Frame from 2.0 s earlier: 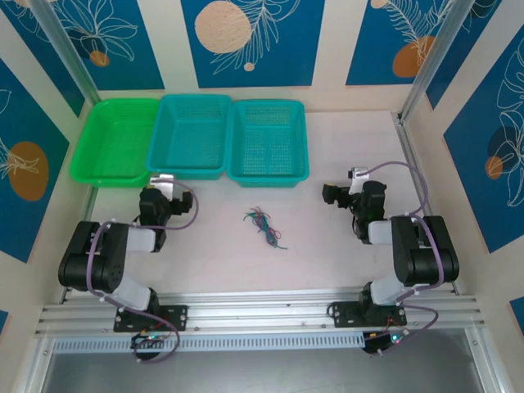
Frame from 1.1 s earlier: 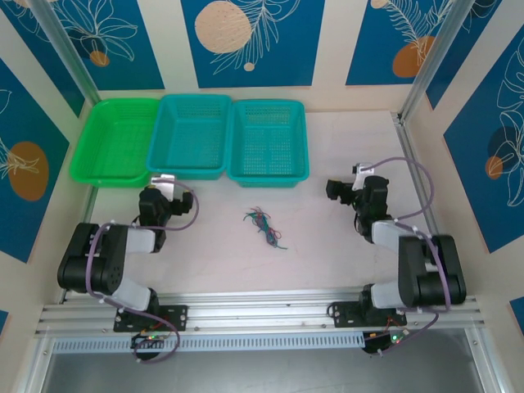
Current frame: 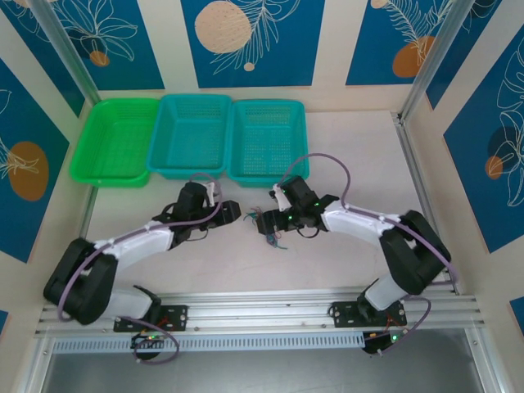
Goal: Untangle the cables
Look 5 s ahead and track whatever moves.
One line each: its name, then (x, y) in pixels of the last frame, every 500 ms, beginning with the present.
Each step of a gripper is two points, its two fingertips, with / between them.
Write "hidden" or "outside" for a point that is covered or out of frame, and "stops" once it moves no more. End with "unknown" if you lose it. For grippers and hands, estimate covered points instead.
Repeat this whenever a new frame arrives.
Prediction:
green cable: (265, 228) (265, 228) (264, 228) (267, 229) (270, 230) (270, 230) (267, 231) (269, 230) (269, 235) stops
red cable: (266, 227) (266, 228) (265, 228) (268, 229) (271, 230) (272, 231) (269, 232) (271, 231) (272, 236) stops
red cable: (265, 226) (265, 227) (264, 227) (268, 228) (271, 230) (272, 231) (270, 231) (272, 231) (273, 236) stops
blue cable: (266, 229) (266, 230) (265, 229) (268, 230) (270, 231) (271, 232) (268, 232) (271, 232) (271, 236) stops
robot's left gripper: (230, 214)/(241, 210) (245, 215)/(249, 212) (248, 214)/(248, 214) (231, 217)/(231, 217) (222, 223)/(223, 222) (237, 222)/(245, 217) (246, 212)/(246, 212) (245, 209)/(245, 209) (247, 220)/(247, 220) stops
robot's right gripper: (260, 226)/(278, 222) (259, 227)/(268, 224) (259, 225)/(264, 223) (271, 222)/(271, 222) (282, 224)/(282, 224) (270, 226)/(270, 226) (266, 227)/(266, 227) (271, 220)/(275, 222) (255, 217)/(266, 211) (250, 225)/(259, 217) (244, 235)/(255, 224)

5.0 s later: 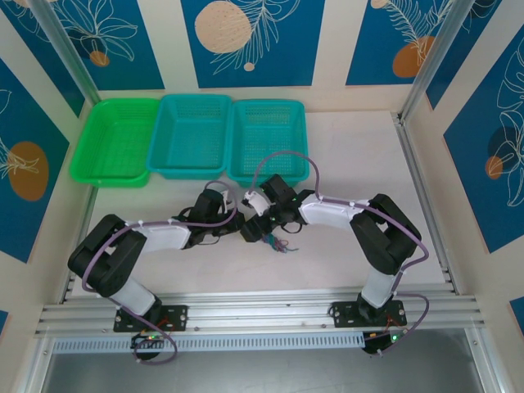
green cable: (265, 235) (264, 234) (247, 222) (250, 226) (250, 228) (246, 233) (245, 230) (244, 220) (235, 233) (244, 237) (247, 242)
green cable: (269, 237) (268, 237) (264, 223) (280, 223) (280, 227) (273, 236) (280, 232) (301, 224) (346, 225) (327, 229) (323, 230)
red cable: (273, 239) (271, 239) (265, 227) (284, 228) (284, 233) (276, 240) (284, 238) (307, 234) (347, 233) (336, 237) (334, 238)
red cable: (273, 238) (271, 238) (274, 225) (295, 226) (294, 230) (286, 235) (291, 234) (309, 231) (349, 230) (330, 233) (327, 234)
blue cable: (271, 239) (269, 239) (262, 225) (279, 226) (281, 231) (277, 240) (285, 238) (308, 234) (354, 237) (337, 239) (334, 240)
robot's left gripper: (245, 221)/(246, 221) (243, 220)/(243, 220) (216, 217)/(216, 217) (201, 221)/(201, 221) (205, 223)/(205, 223) (209, 225)/(209, 225) (203, 225)/(203, 225) (182, 222)/(182, 222) (171, 224)/(171, 224) (181, 220)/(181, 220) (186, 216)/(186, 216)
robot's right gripper: (244, 235)/(255, 224) (258, 224)/(259, 224) (294, 214)/(294, 215) (322, 210)/(323, 210) (311, 218)/(321, 221) (252, 228)/(263, 218) (257, 234)/(257, 234) (302, 218)/(302, 218) (334, 214)/(334, 214) (309, 210)/(324, 214) (246, 236)/(259, 223)

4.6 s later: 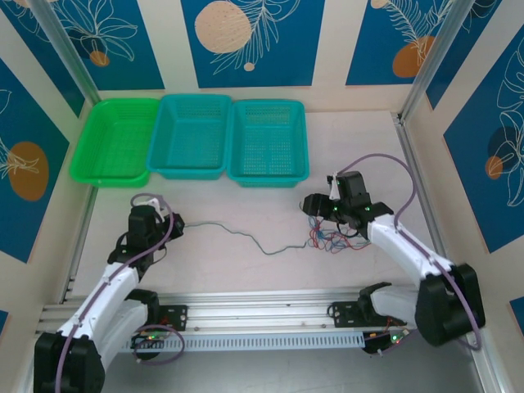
green cable: (246, 238) (247, 243) (249, 248) (276, 186) (271, 150) (268, 134) (267, 132) stops
green cable: (323, 229) (323, 230) (323, 230) (323, 230) (323, 230) (323, 230) (323, 230) (320, 229) (301, 225) (277, 219) (270, 216)
red cable: (334, 238) (334, 238) (334, 238) (334, 238) (334, 238) (334, 238) (333, 238) (329, 238) (309, 234) (288, 228) (284, 228)
red cable: (327, 234) (327, 234) (327, 234) (327, 234) (327, 234) (327, 234) (327, 234) (324, 234) (308, 231) (287, 225) (286, 226)
blue cable: (334, 240) (334, 240) (334, 240) (334, 240) (334, 240) (334, 240) (333, 239) (329, 238) (310, 233) (286, 223) (282, 222)
robot's left gripper: (181, 219)/(181, 219) (187, 216)/(187, 216) (182, 216)/(191, 213) (203, 199)/(216, 204) (234, 220)/(253, 233) (235, 217)/(257, 230) (241, 214)/(263, 225) (239, 212)/(263, 223) (231, 214)/(257, 221) (235, 217)/(252, 209) (236, 211)/(246, 205)
robot's right gripper: (306, 205)/(323, 208) (241, 240)/(253, 227) (235, 233)/(236, 232) (273, 135)/(273, 135) (271, 104)/(271, 104) (264, 125)/(274, 125) (316, 160)/(328, 162) (314, 230)/(332, 234) (305, 230)/(306, 230) (276, 225)/(276, 225) (270, 227)/(270, 227)

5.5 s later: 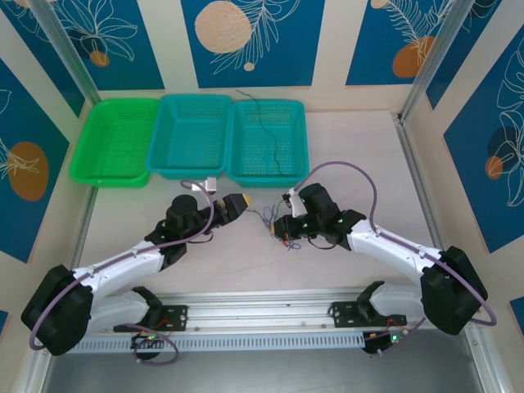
green cable: (272, 222) (272, 221) (272, 220) (275, 226) (256, 228) (262, 211) (264, 177) (269, 194) (281, 154) (275, 134) (282, 130)
red cable: (286, 231) (283, 229) (280, 227) (300, 238) (309, 235) (304, 233) (260, 223) stops
red cable: (287, 228) (285, 221) (282, 214) (312, 223) (322, 221) (317, 223) (281, 217) stops
blue cable: (283, 227) (280, 226) (277, 226) (302, 236) (312, 237) (311, 236) (273, 232) stops
robot's left gripper: (240, 204)/(249, 198) (242, 202)/(242, 202) (235, 211)/(235, 211) (223, 215)/(223, 215) (207, 216)/(207, 216) (221, 180)/(221, 180) (238, 133)/(238, 133) (244, 162)/(244, 162) (255, 116)/(255, 116) (233, 103)/(233, 103) (258, 88)/(258, 88)
robot's right gripper: (273, 229)/(274, 229) (269, 226)/(269, 226) (289, 212)/(290, 213) (330, 220)/(330, 220) (328, 219)/(339, 231) (339, 208)/(355, 227) (330, 205)/(344, 221) (293, 215)/(311, 219) (318, 204)/(338, 208) (320, 208)/(342, 213) (320, 207)/(342, 213)

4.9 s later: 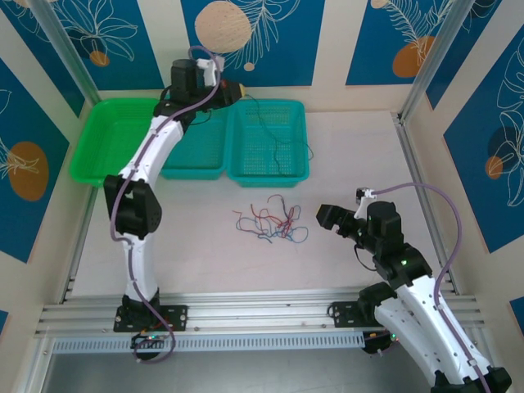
green cable: (277, 132) (301, 121) (277, 132) (265, 141) (260, 150) stops
red cable: (261, 224) (261, 224) (261, 224) (261, 224) (261, 224) (261, 224) (261, 224) (263, 223) (266, 221) (265, 218) (247, 211)
red cable: (279, 216) (279, 216) (279, 216) (279, 216) (279, 216) (279, 216) (279, 216) (284, 214) (291, 212) (304, 210) (346, 210)
blue cable: (273, 231) (273, 231) (273, 231) (273, 231) (273, 231) (273, 231) (273, 231) (280, 229) (287, 226) (299, 225) (330, 226)
robot's left gripper: (246, 91)/(246, 91) (266, 67)/(266, 67) (236, 74)/(236, 74) (245, 106)/(245, 106) (219, 94)/(246, 97) (183, 98)/(215, 106) (194, 204)/(219, 201) (230, 214)/(243, 210) (242, 221)/(242, 221) (212, 206)/(212, 206) (174, 196)/(174, 196)
robot's right gripper: (320, 207)/(342, 213) (321, 208)/(343, 214) (322, 208)/(343, 214) (322, 208)/(344, 214) (323, 207)/(344, 213) (314, 206)/(336, 211) (284, 220)/(306, 221) (272, 226)/(294, 227) (275, 225)/(289, 226) (322, 223)/(322, 224) (357, 219)/(358, 219)

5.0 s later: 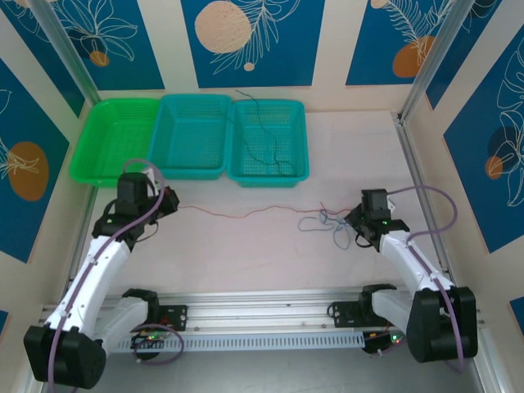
red cable: (247, 211) (213, 200) (188, 143) (190, 143) (192, 143) (193, 143) (196, 139) stops
red cable: (346, 210) (353, 206) (332, 205) (330, 205) (328, 205) (327, 205) (292, 217) (279, 218) (279, 216) (280, 214) (284, 216)
blue cable: (330, 226) (338, 224) (319, 221) (319, 221) (318, 221) (317, 221) (282, 234) (273, 238) (270, 237) stops
robot's left gripper: (175, 197)/(175, 197) (172, 178)/(172, 178) (161, 87)/(161, 87) (137, 19)/(137, 19) (156, 65)/(158, 64) (146, 86)/(169, 77) (183, 124)/(204, 122) (226, 224)/(240, 219) (246, 228)/(257, 223) (254, 224)/(257, 223) (253, 219)/(253, 219)
robot's right gripper: (357, 219)/(357, 219) (360, 219)/(360, 219) (340, 215)/(340, 216) (336, 216)/(336, 216) (337, 217)/(337, 217) (336, 214)/(337, 214) (303, 224)/(304, 224) (291, 223)/(291, 223) (290, 222)/(290, 222) (290, 222)/(291, 222) (295, 222)/(303, 225)

